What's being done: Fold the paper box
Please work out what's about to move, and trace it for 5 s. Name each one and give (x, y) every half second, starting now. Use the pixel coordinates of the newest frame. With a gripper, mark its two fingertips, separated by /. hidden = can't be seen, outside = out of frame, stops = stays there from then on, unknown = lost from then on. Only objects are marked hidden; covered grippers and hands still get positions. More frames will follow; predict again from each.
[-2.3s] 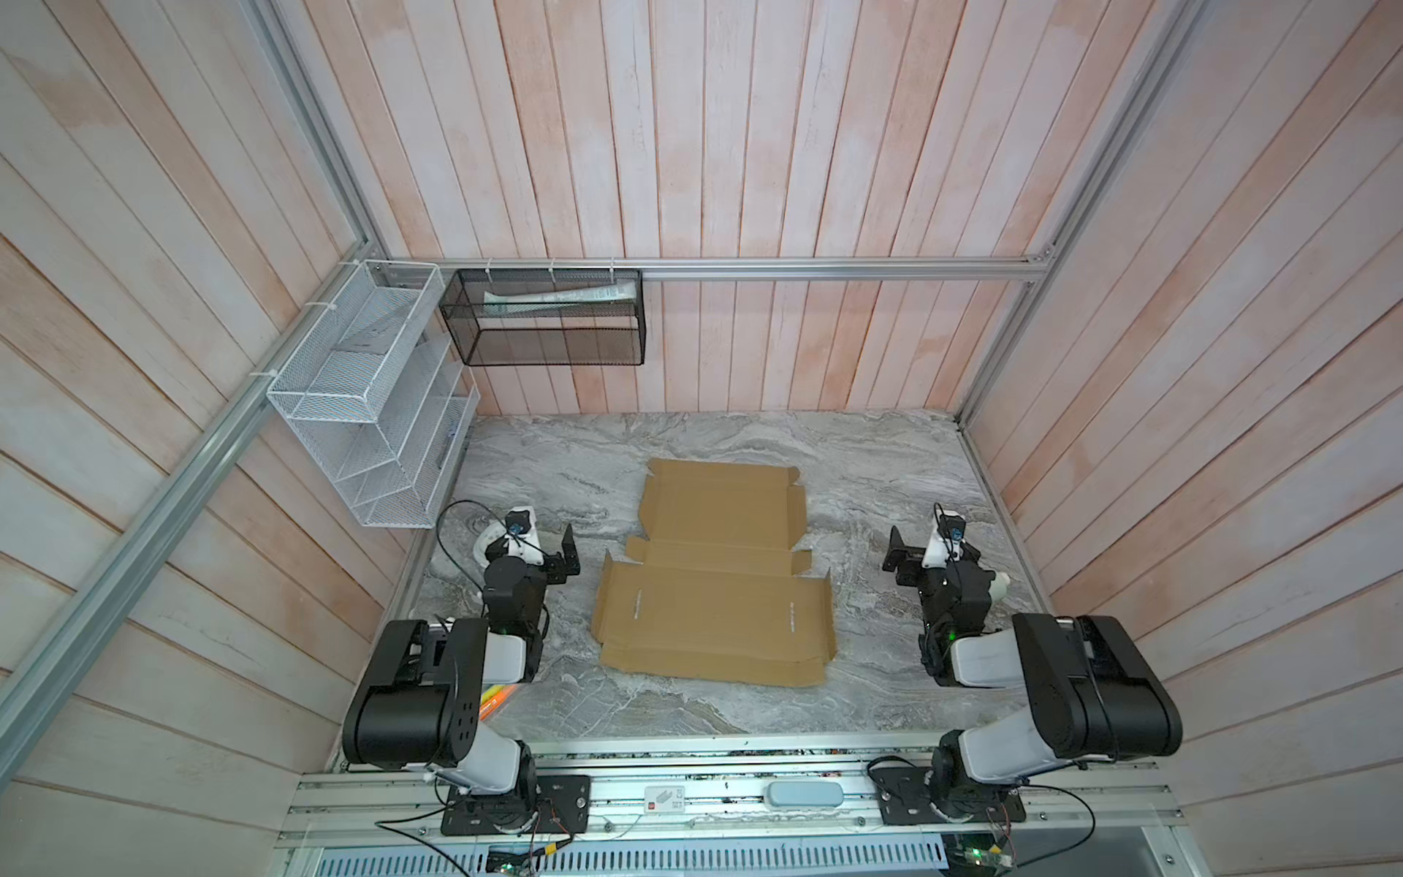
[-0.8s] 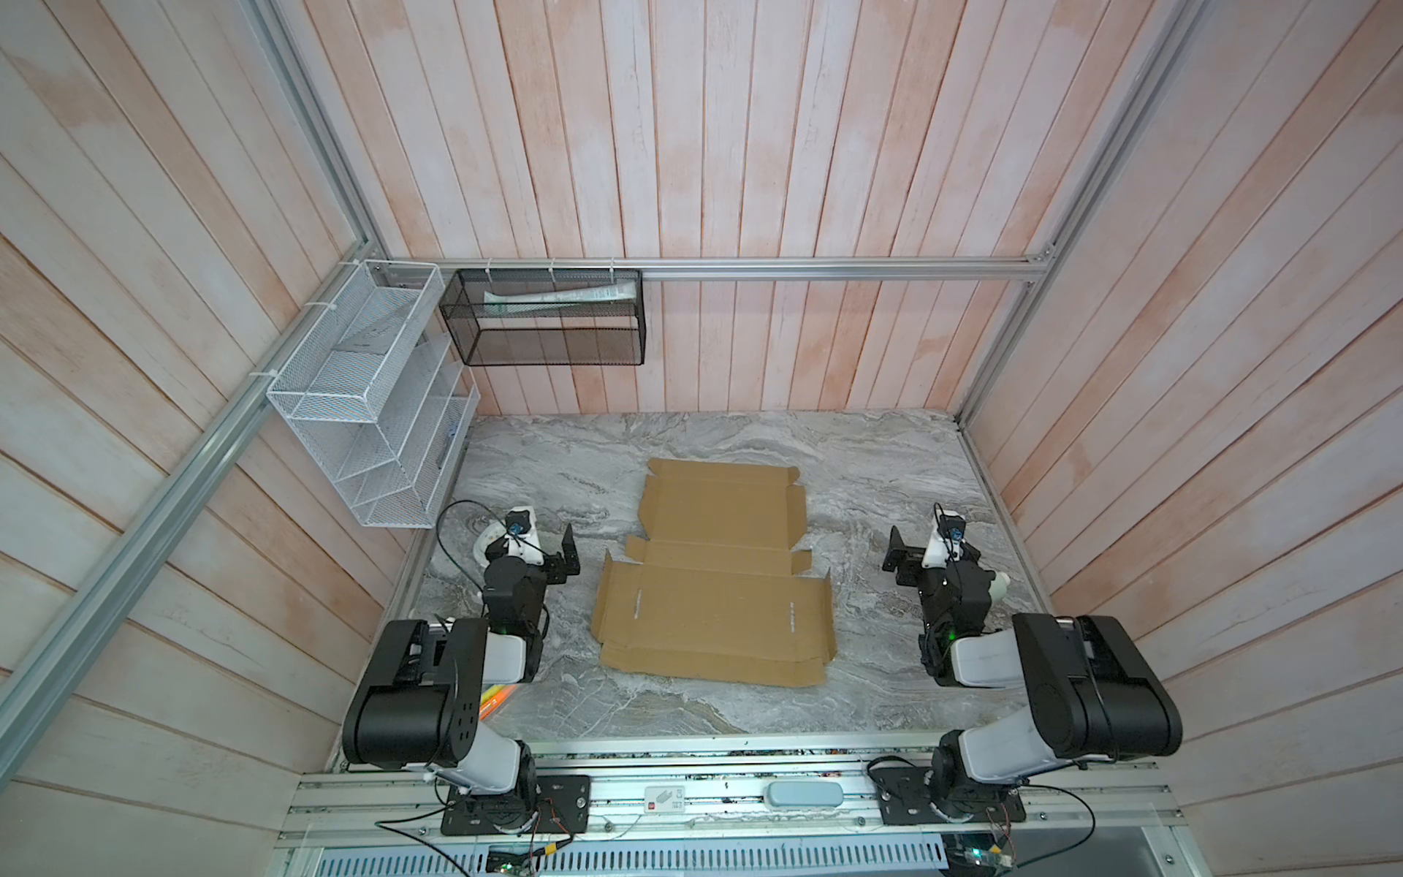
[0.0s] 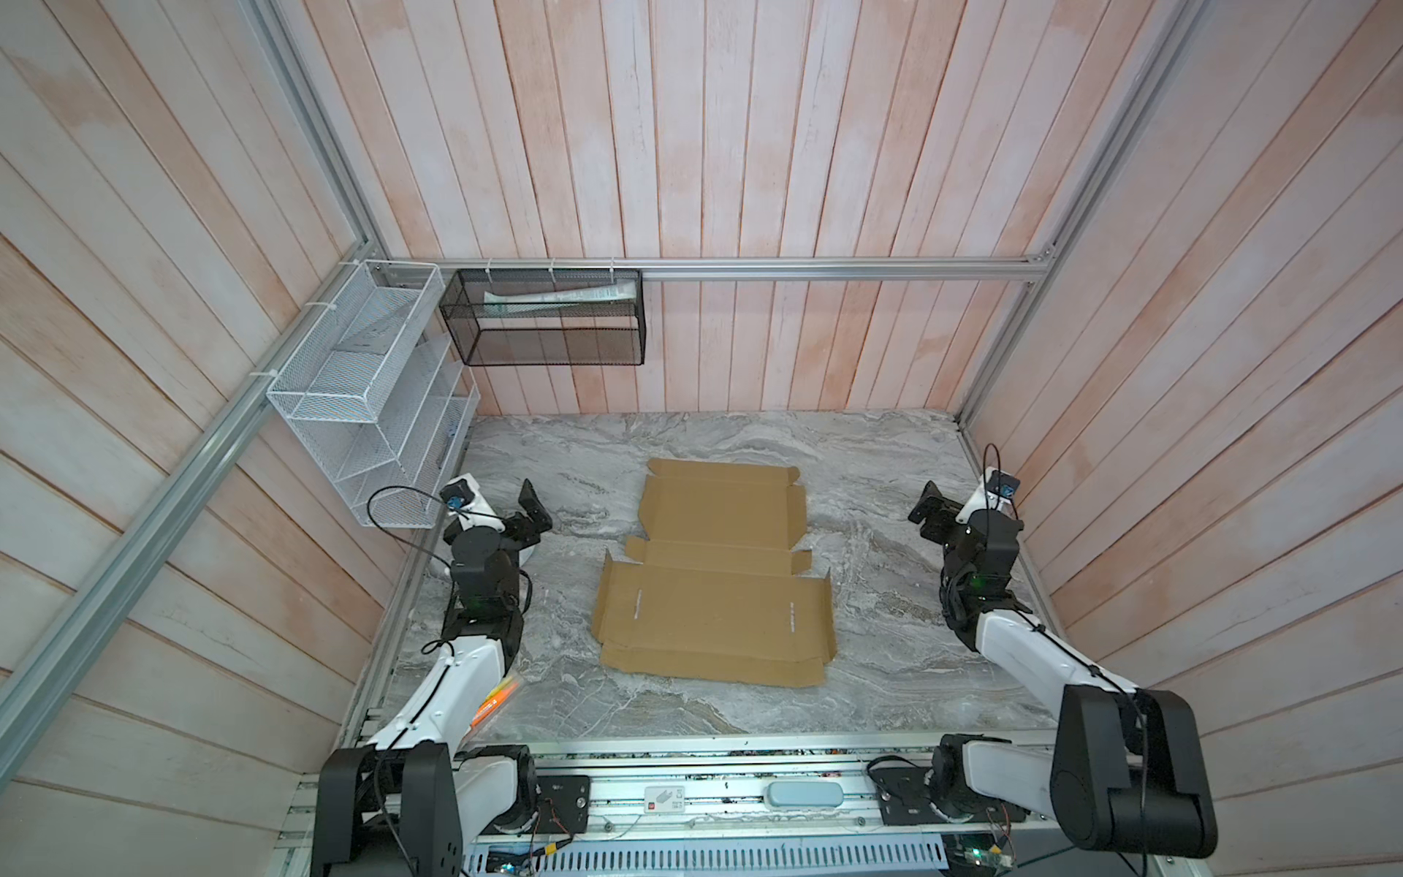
brown cardboard box blank: (715, 577) (715, 577) (715, 577) (715, 577) (715, 577) (715, 577) (710, 565) (706, 557) stops
robot's left gripper: (476, 505)/(528, 484) (541, 508)/(589, 491) (605, 508)/(650, 500) (677, 512)/(694, 512) (674, 530)/(674, 530) (659, 541)/(659, 541) (646, 554)/(646, 554) (663, 571)/(663, 571) (645, 514)/(645, 514) (642, 534)/(642, 534) (640, 551)/(640, 551)
robot's right gripper: (930, 485)/(982, 506) (882, 506)/(932, 523) (815, 551)/(830, 553) (754, 618)/(755, 618) (728, 650)/(729, 650) (732, 658)/(733, 658) (746, 637)/(747, 638) (780, 580)/(781, 580) (770, 580)/(771, 580) (759, 622)/(760, 622) (769, 604)/(769, 604)

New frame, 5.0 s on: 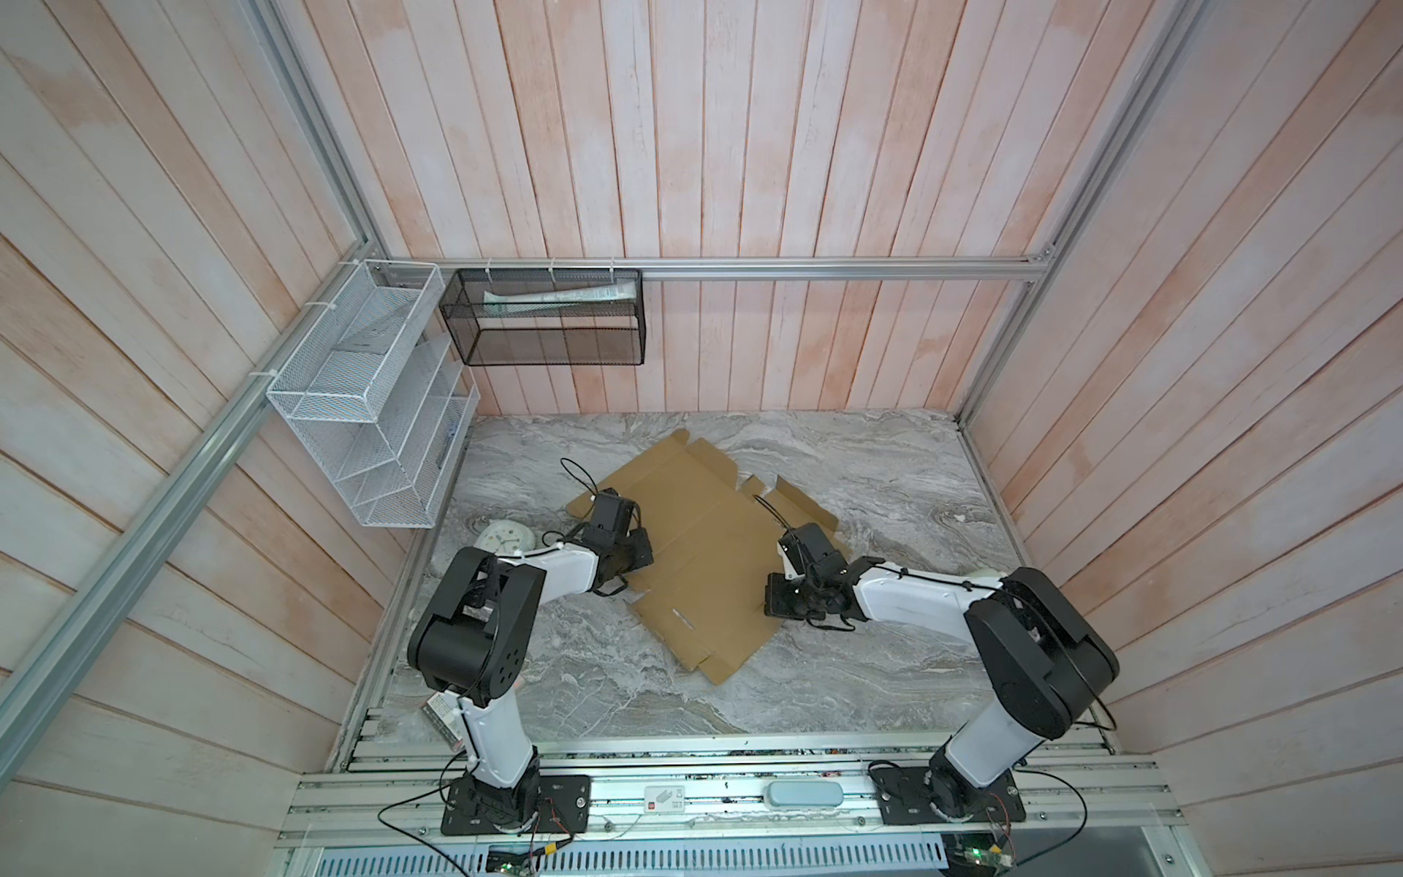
brown cardboard box blank: (704, 550) (705, 546) (707, 542) (708, 537) (692, 538) (678, 538) (673, 533) (673, 533) (679, 531) (699, 544) (710, 553)
robot's left gripper: (640, 551)/(640, 551) (657, 572)/(657, 572) (635, 543)/(635, 543) (629, 567)/(629, 567) (632, 588)/(632, 588) (647, 599)/(647, 599) (655, 560)/(655, 560) (621, 557)/(621, 557) (647, 581)/(647, 581) (697, 600)/(697, 600) (692, 568)/(692, 568)
robot's right gripper: (769, 604)/(769, 604) (793, 562)/(793, 562) (763, 556)/(764, 555) (727, 620)/(727, 620) (726, 644)/(727, 644) (744, 616)/(745, 616) (772, 564)/(773, 564) (734, 563)/(735, 563) (754, 592)/(755, 592) (776, 593)/(777, 593) (791, 560)/(791, 560)

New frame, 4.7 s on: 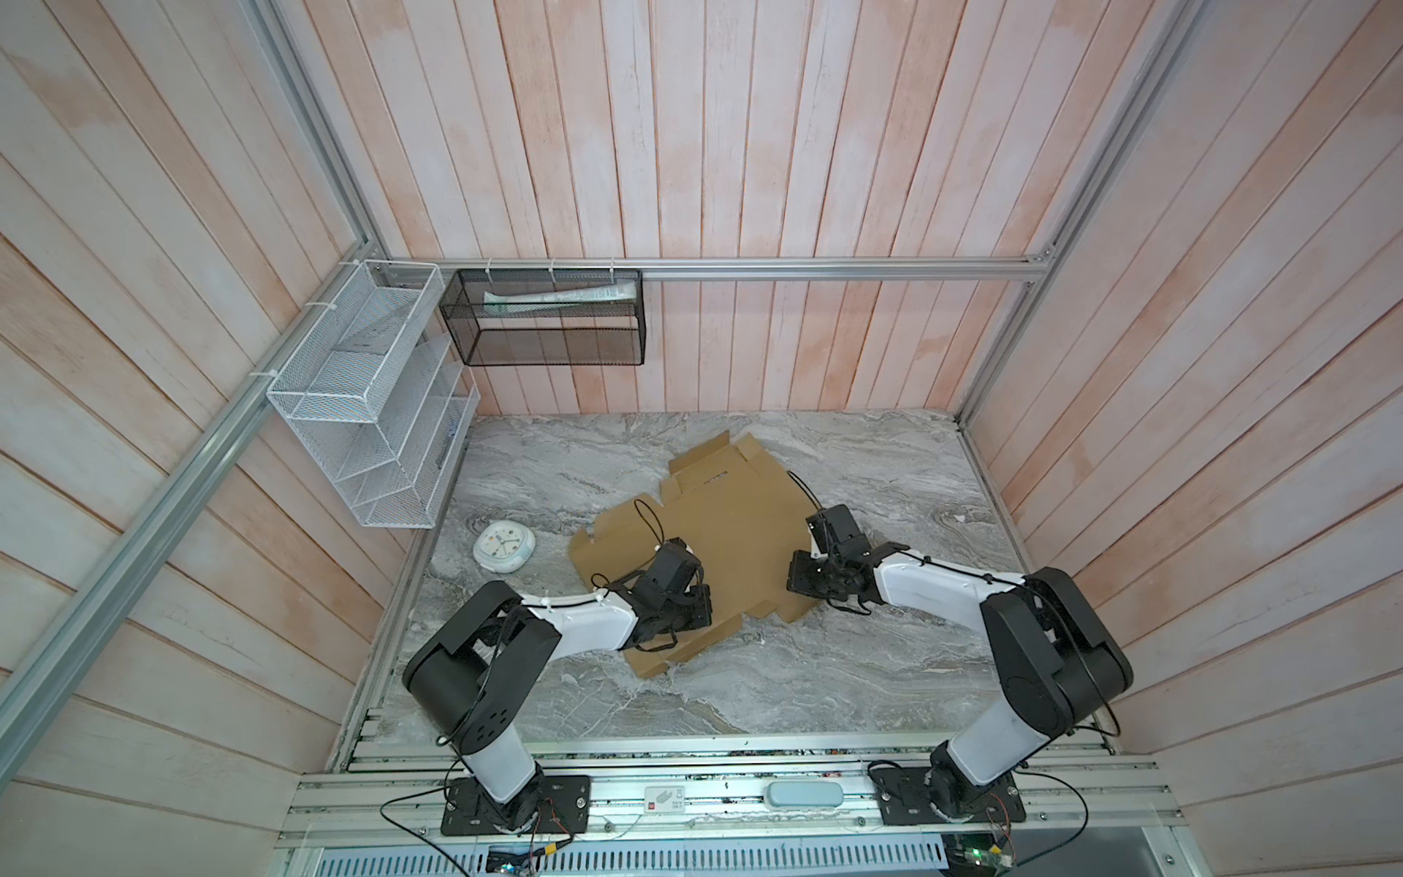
robot's left gripper: (706, 609)/(706, 609) (665, 546)/(665, 546) (636, 570)/(636, 570) (636, 591)/(636, 591) (651, 612)/(651, 612) (626, 583)/(626, 583) (633, 597)/(633, 597) (675, 616)/(675, 616) (681, 568)/(681, 568) (650, 513)/(650, 513) (639, 507)/(651, 505)
robot's right gripper: (794, 580)/(794, 580) (769, 562)/(769, 562) (740, 607)/(740, 607) (763, 616)/(763, 616) (780, 595)/(781, 595) (762, 586)/(763, 586) (760, 579)/(760, 579) (768, 547)/(768, 548) (765, 534)/(769, 534) (729, 568)/(733, 568) (721, 612)/(724, 611)

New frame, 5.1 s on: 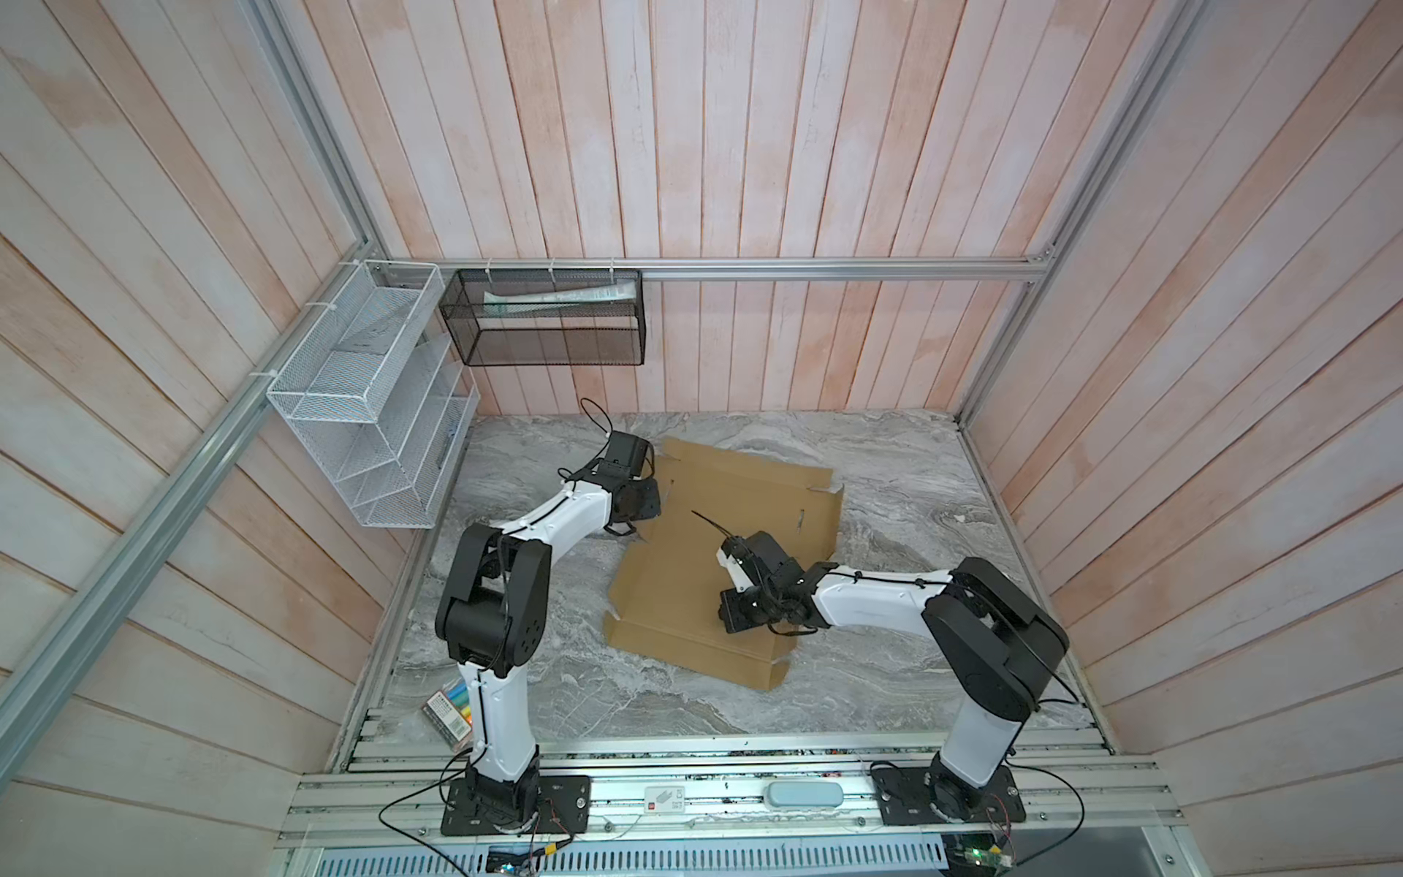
robot's left gripper: (637, 505)/(649, 503) (620, 487)/(635, 485) (627, 493)/(641, 490) (638, 492)/(638, 492) (627, 487)/(627, 487) (611, 509)/(611, 509) (600, 519)/(600, 519) (600, 525)/(600, 525) (612, 529)/(612, 529) stops
robot's right gripper: (719, 615)/(722, 615) (717, 629)/(719, 628) (718, 630)/(719, 629) (718, 630)/(719, 629) (720, 617)/(733, 615) (708, 550)/(735, 557) (711, 484)/(731, 505) (725, 438)/(736, 469) (732, 419)/(738, 455) (743, 422)/(746, 459) (745, 417)/(747, 451)

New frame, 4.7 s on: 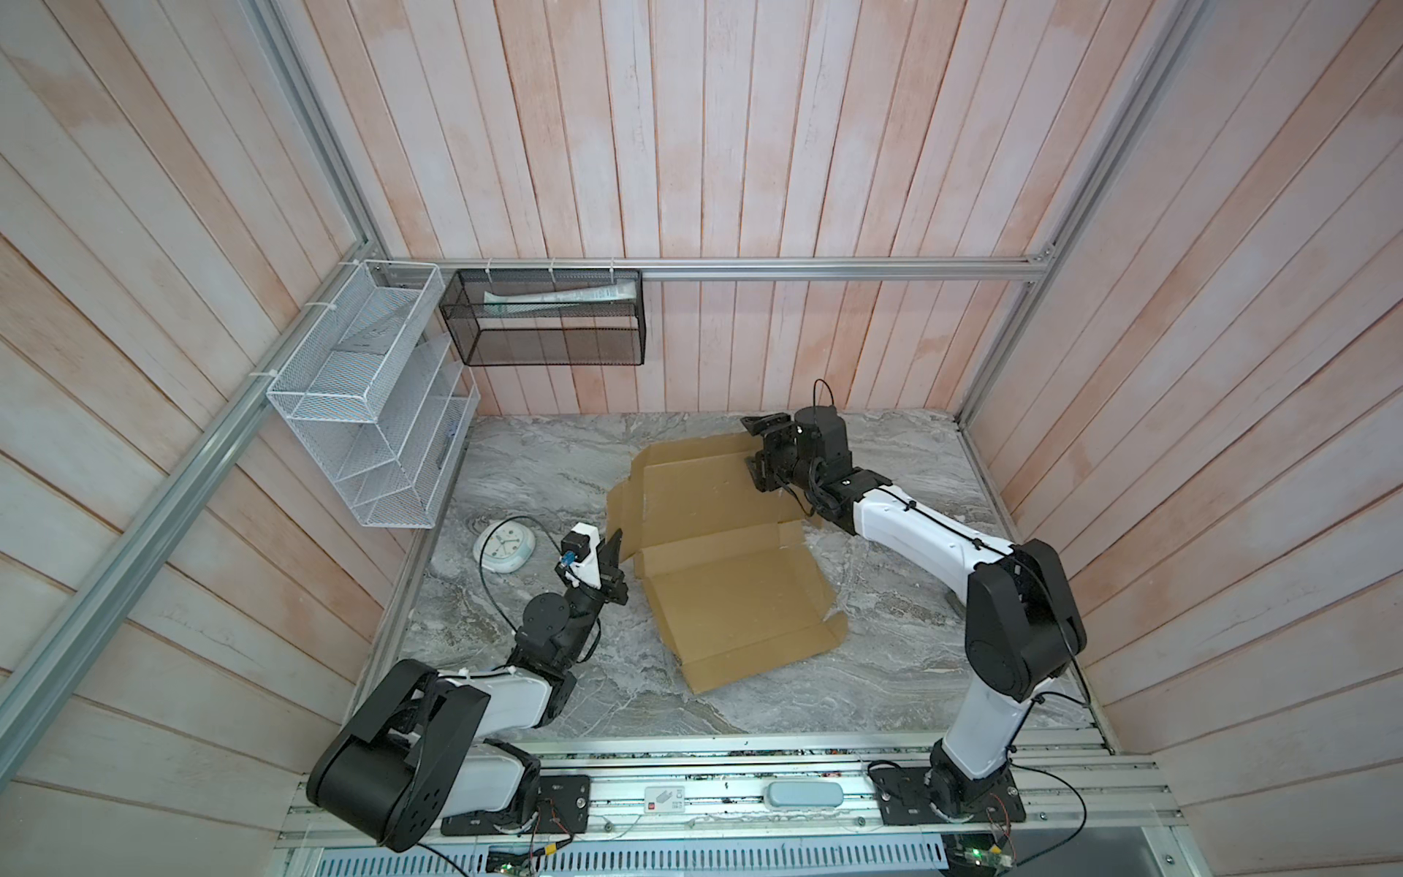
brown cardboard box blank: (721, 555) (725, 557) (728, 558) (730, 559) (732, 557) (739, 558) stops
robot's left gripper: (619, 531)/(619, 531) (620, 533)/(620, 533) (619, 535)/(619, 535) (622, 535)/(622, 535) (627, 537)/(627, 537) (627, 538)/(627, 538) (619, 537)/(631, 540) (608, 539)/(629, 544) (600, 560)/(625, 564) (610, 571)/(635, 574) (617, 583)/(640, 585)
robot's right gripper: (743, 420)/(747, 457) (744, 421)/(747, 451) (745, 443)/(747, 461) (745, 448)/(746, 461) (744, 446)/(745, 455) (747, 454)/(748, 457) (750, 453)/(750, 455) (752, 454)/(752, 455) (744, 460)/(744, 461) (735, 466)/(735, 467) (723, 471)/(723, 472)

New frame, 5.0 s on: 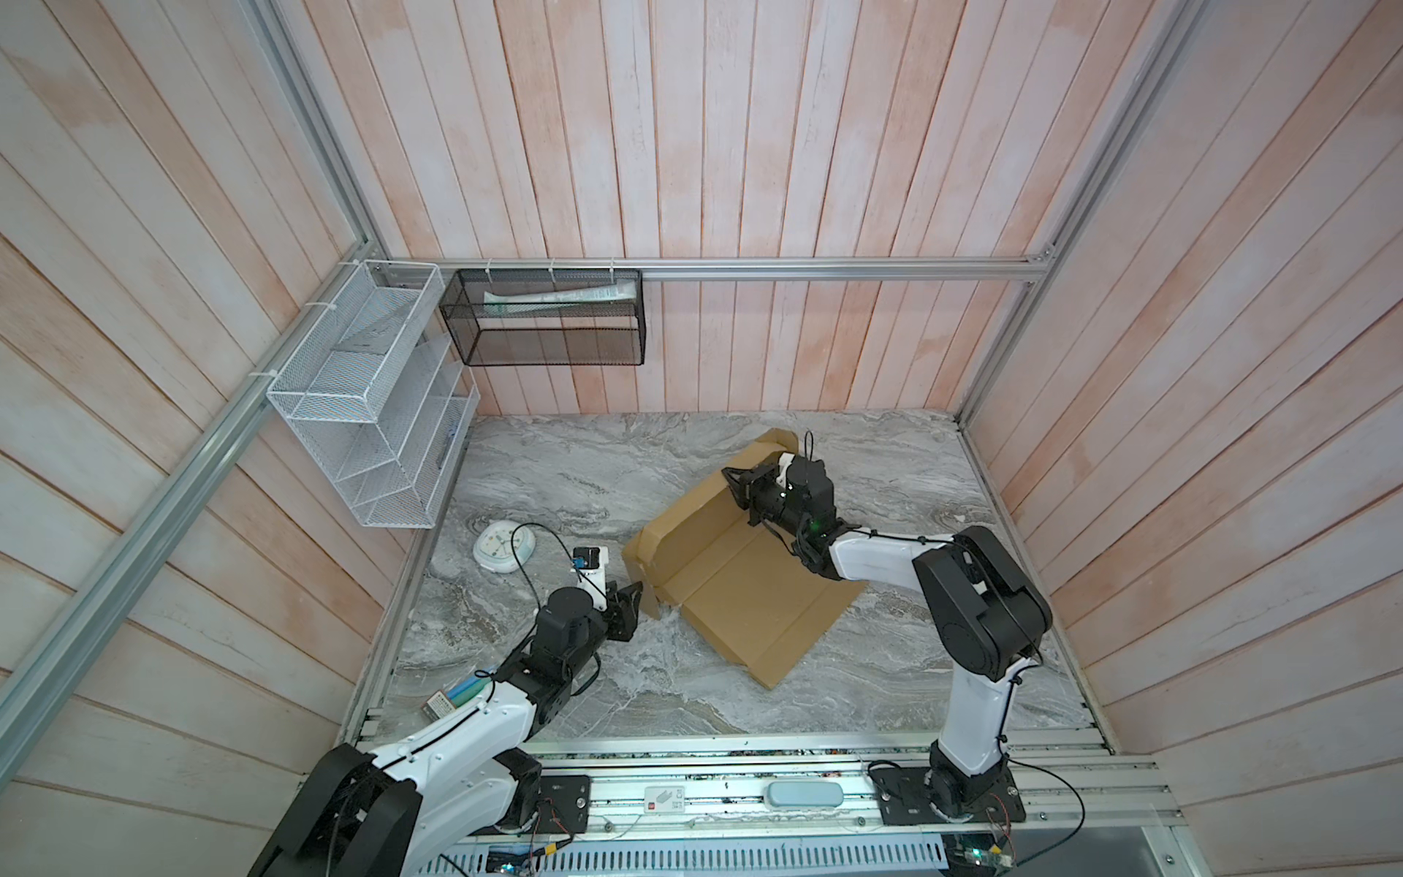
robot's left gripper: (617, 584)/(641, 585) (626, 580)/(645, 582) (645, 582)/(659, 585) (652, 577)/(666, 580) (655, 567)/(670, 569) (647, 565)/(658, 566) (643, 565)/(658, 565) (630, 561)/(649, 563) stops

